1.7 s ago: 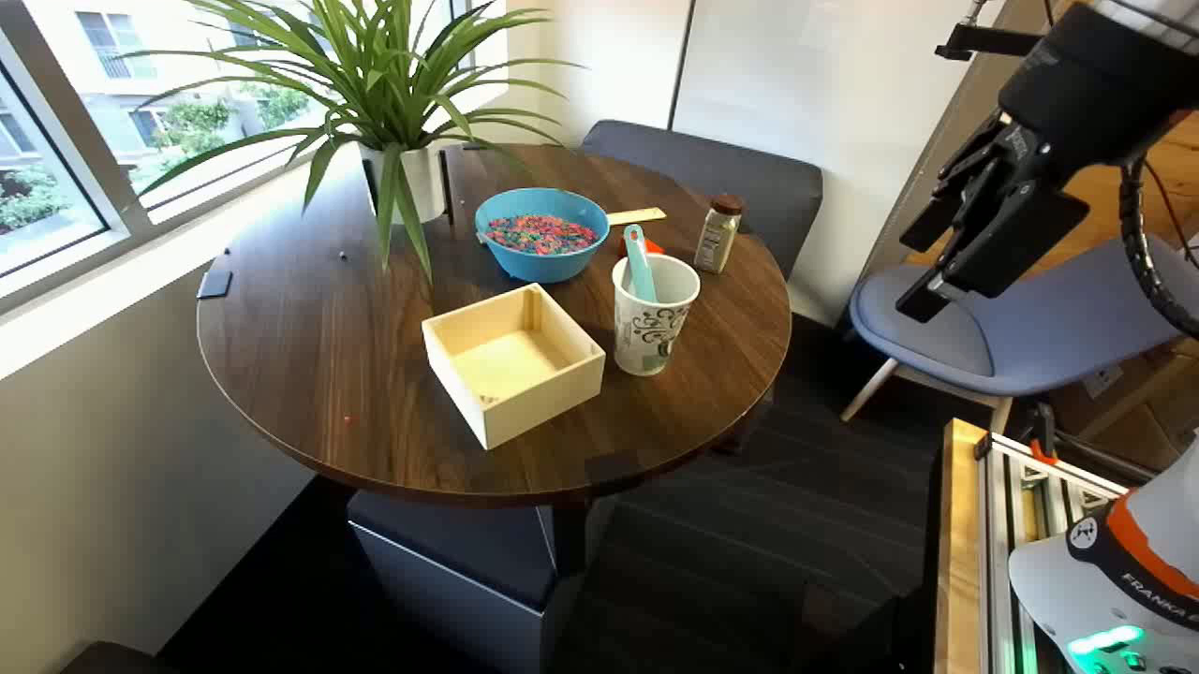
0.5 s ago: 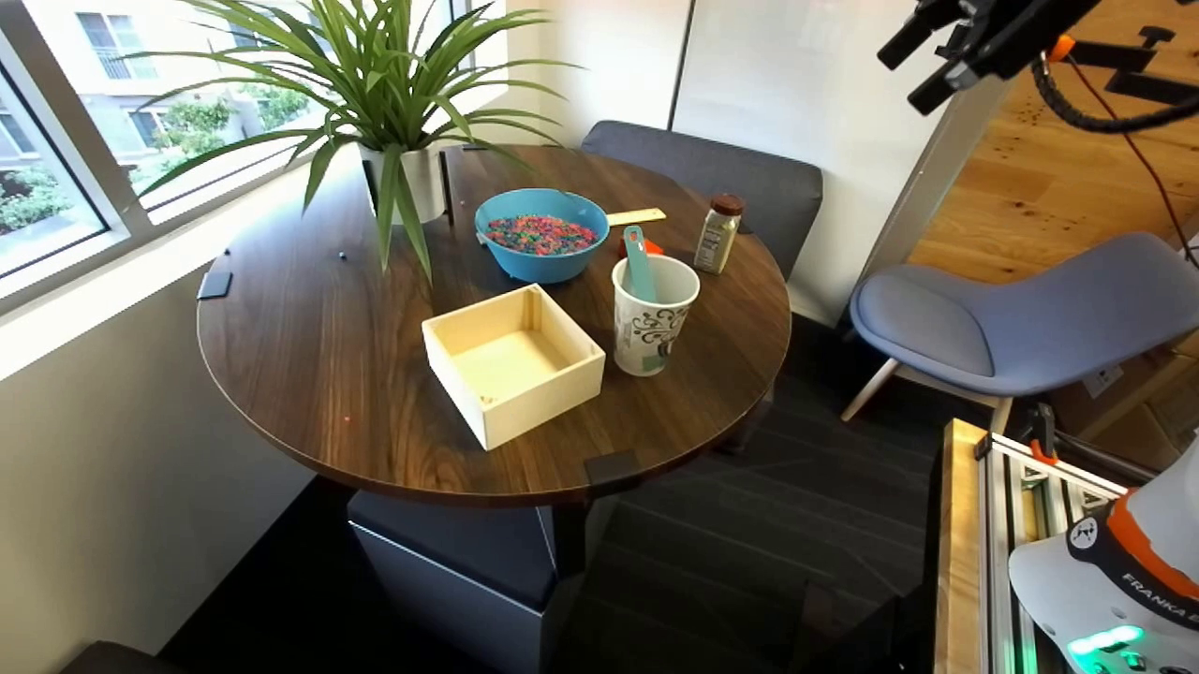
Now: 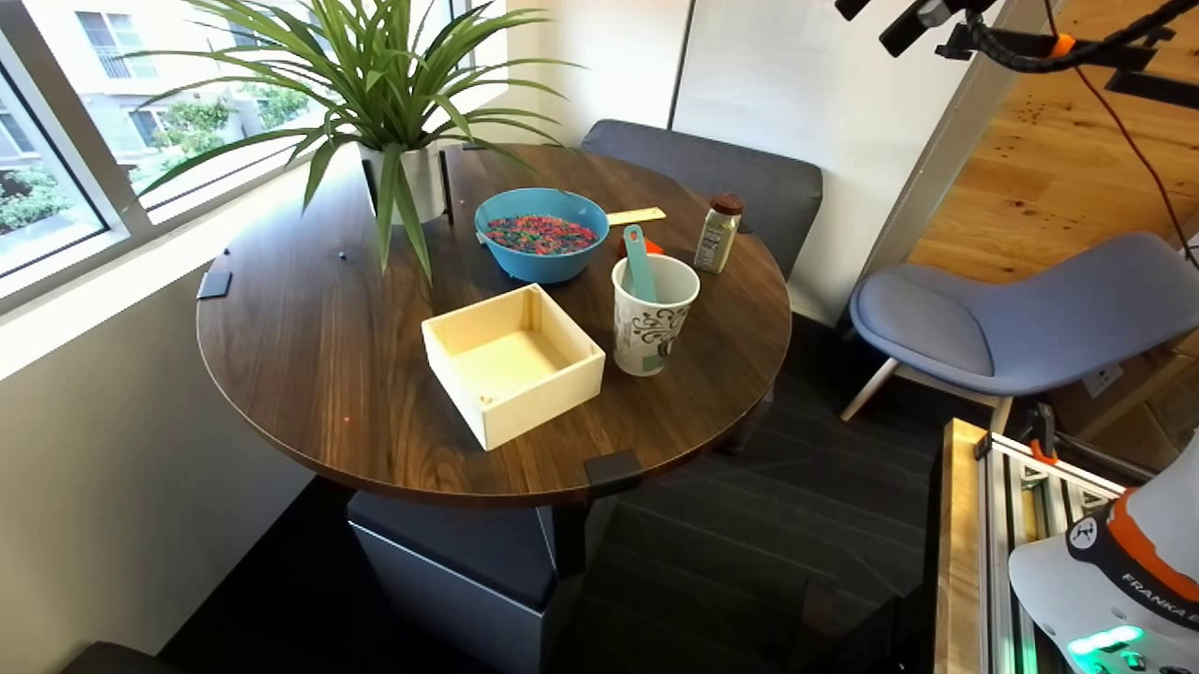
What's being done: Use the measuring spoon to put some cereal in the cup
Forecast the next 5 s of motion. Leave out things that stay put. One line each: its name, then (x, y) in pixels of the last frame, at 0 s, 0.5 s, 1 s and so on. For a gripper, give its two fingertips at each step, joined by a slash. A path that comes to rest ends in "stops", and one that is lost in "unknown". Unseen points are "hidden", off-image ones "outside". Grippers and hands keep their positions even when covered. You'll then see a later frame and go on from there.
gripper: (842, 14)/(884, 49) (808, 59)/(862, 89) (712, 158)/(776, 179) (692, 163)/(748, 184) (663, 200)/(706, 212) (644, 224)/(688, 224) (630, 236)/(671, 231) (623, 245)/(653, 242) (626, 244)/(653, 242) (636, 244)/(650, 243) (633, 235)/(655, 235)

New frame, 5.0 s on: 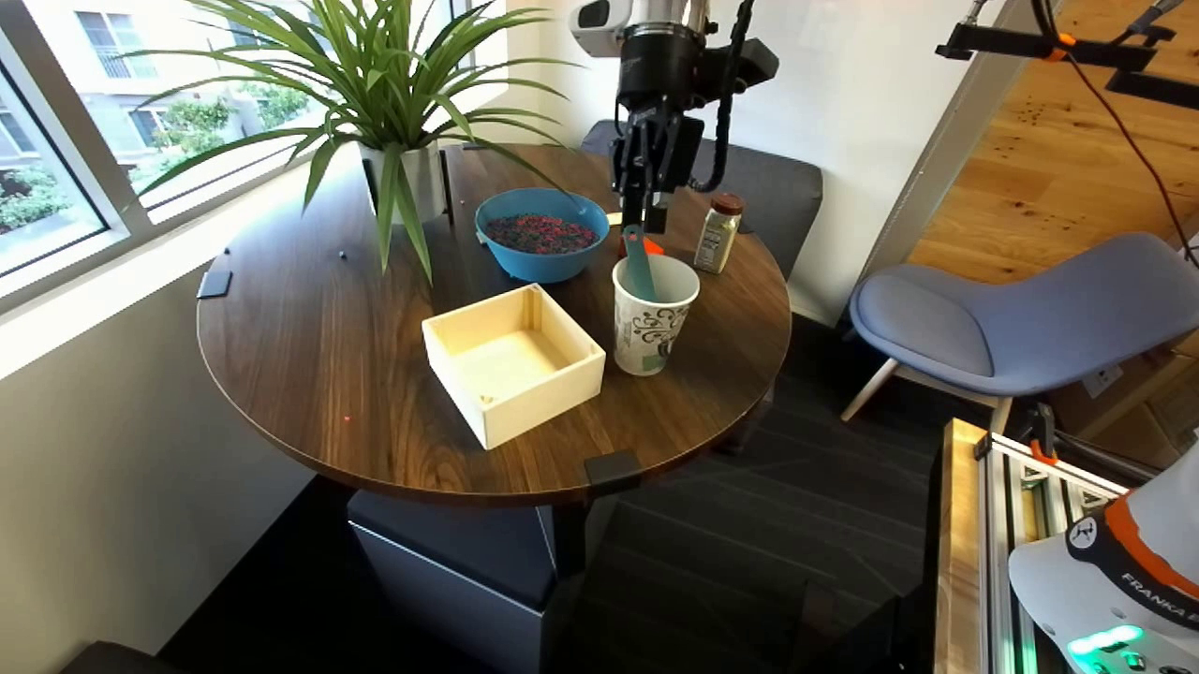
teal measuring spoon: (643, 296) (643, 296) (643, 296) (643, 296) (643, 296) (638, 296) (637, 273) (638, 175) (615, 162) (586, 173) (556, 183)
gripper: (633, 235)/(655, 235) (619, 232)/(641, 236) (623, 239)/(643, 244) (628, 239)/(649, 244) (618, 239)/(643, 246) (623, 248)/(632, 251) (631, 230)/(635, 232) (652, 113)/(656, 113) (623, 51)/(624, 52) (569, 95)/(567, 98) (567, 149)/(565, 153)

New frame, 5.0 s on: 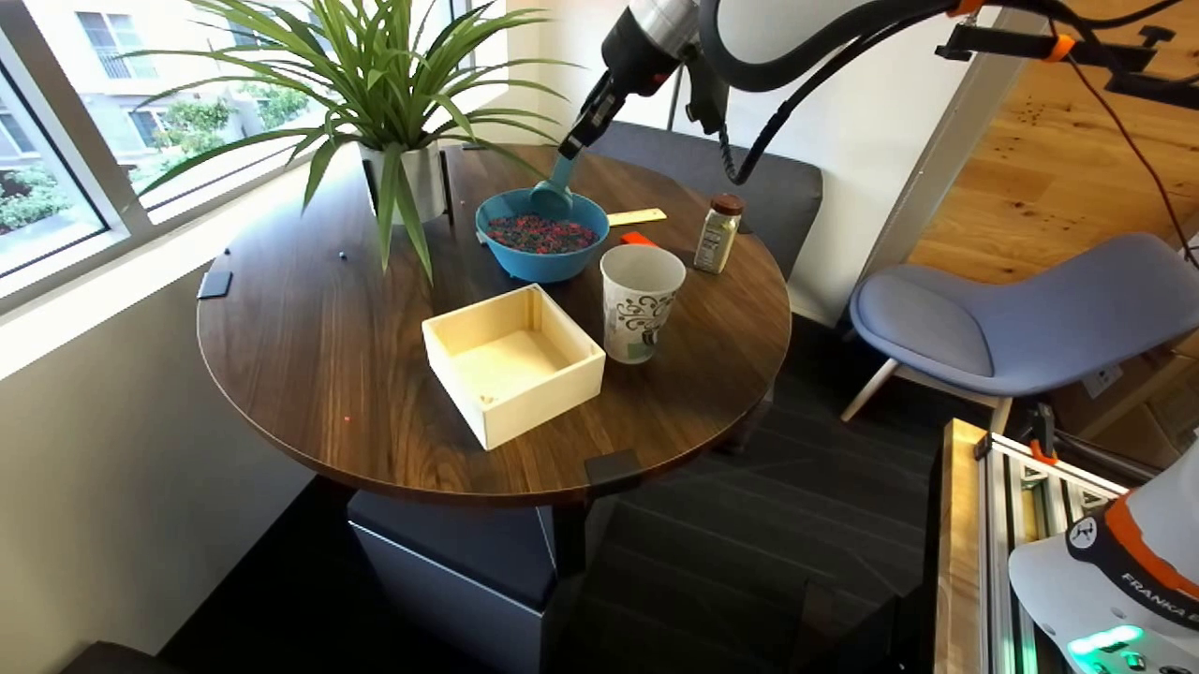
teal measuring spoon: (556, 183) (566, 211) (576, 238) (566, 229) (552, 217) (543, 202) (560, 176) (577, 149) (619, 150) (658, 175) (674, 199)
blue bowl of cereal: (541, 234) (541, 245) (540, 257) stops
portion of colorful cereal: (540, 234) (543, 248) (547, 262) (544, 256) (531, 244) (522, 228) (538, 199) (553, 171) (600, 172) (642, 200) (659, 227)
gripper: (567, 149)/(565, 153) (585, 196)/(584, 199) (609, 210)/(607, 211) (609, 198)/(607, 196) (597, 179)/(595, 176) (593, 174)/(591, 170) (598, 148)/(597, 143) (627, 122)/(626, 117) (678, 112)/(678, 106) (713, 138)/(714, 132) (721, 154)/(723, 148)

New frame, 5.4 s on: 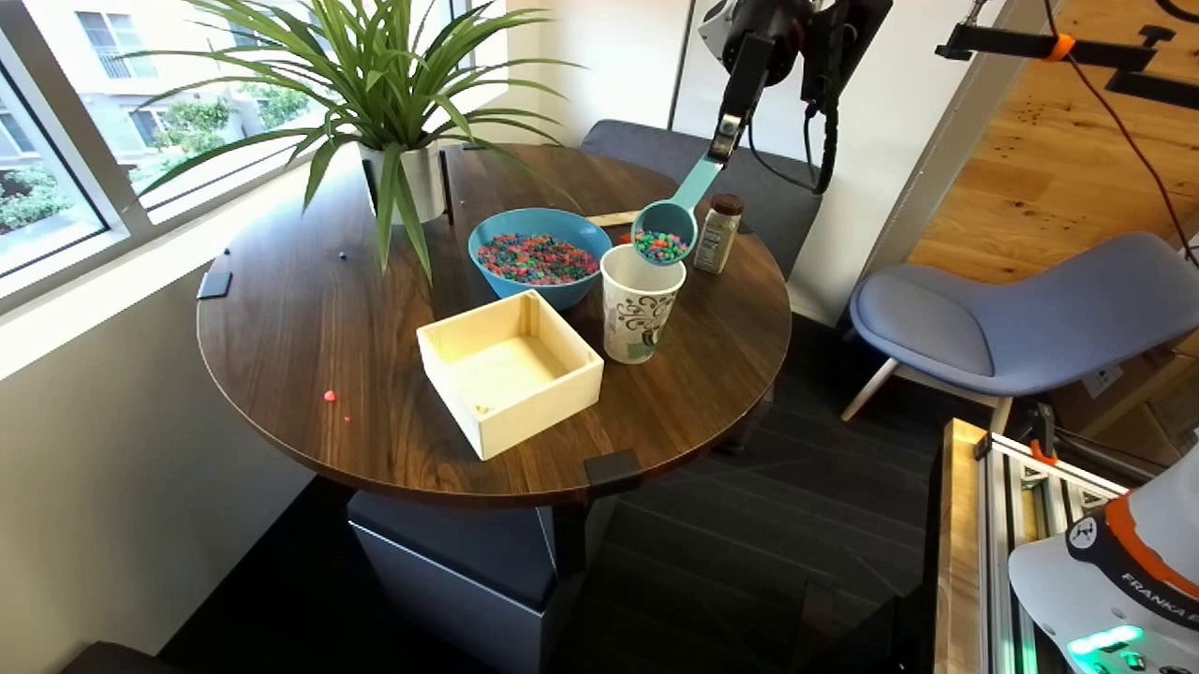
teal measuring spoon: (674, 215) (662, 229) (658, 236) (657, 234) (653, 231) (649, 238) (659, 241) (663, 236) (655, 228) (663, 225) (669, 221)
portion of colorful cereal: (659, 247) (646, 257) (643, 264) (642, 263) (638, 261) (634, 263) (644, 267) (648, 264) (639, 257) hidden hidden
gripper: (717, 170)/(718, 165) (702, 181)/(703, 177) (697, 187)/(698, 183) (697, 183)/(698, 181) (696, 175)/(697, 174) (689, 183)/(691, 183) (701, 184)/(703, 185) (709, 177)/(711, 179) (697, 171)/(700, 174) (708, 168)/(710, 171) (722, 166)/(725, 170)

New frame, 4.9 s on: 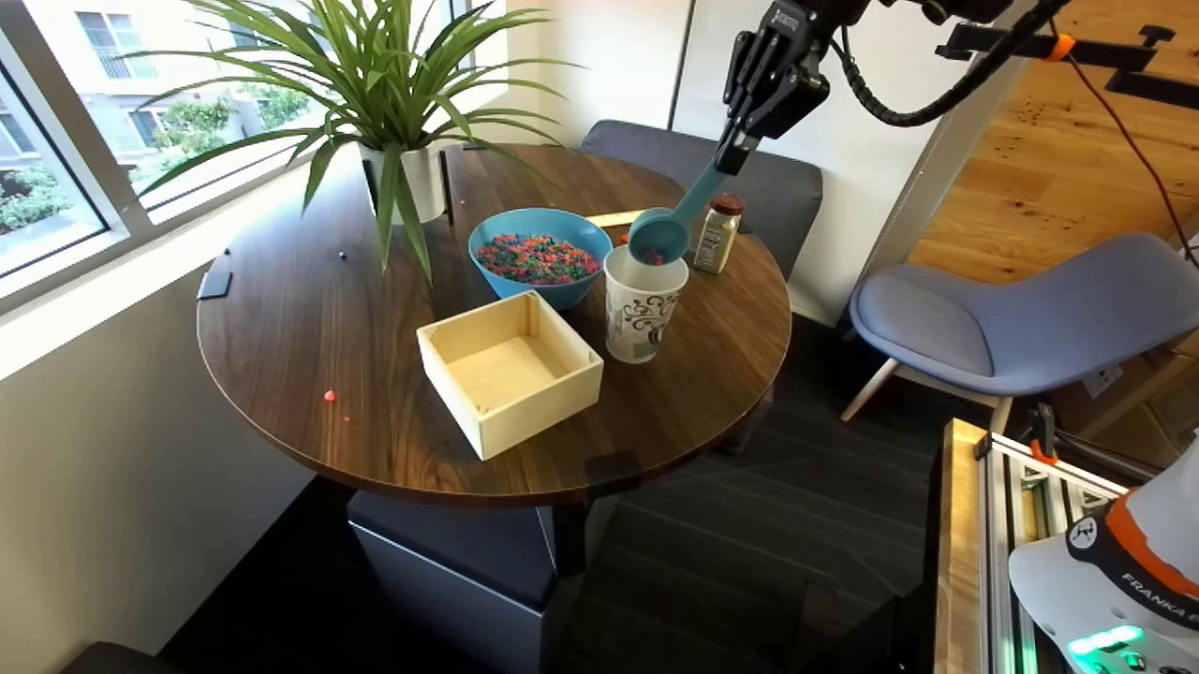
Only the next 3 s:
teal measuring spoon: (671, 223) (661, 213) (658, 212) (607, 152) (563, 167) (559, 207) (568, 228)
gripper: (722, 166)/(725, 170) (712, 162)/(714, 168) (709, 161)/(712, 166) (684, 74)/(685, 76) (597, 132)/(596, 131) (600, 162)/(597, 161) (602, 184)/(593, 179)

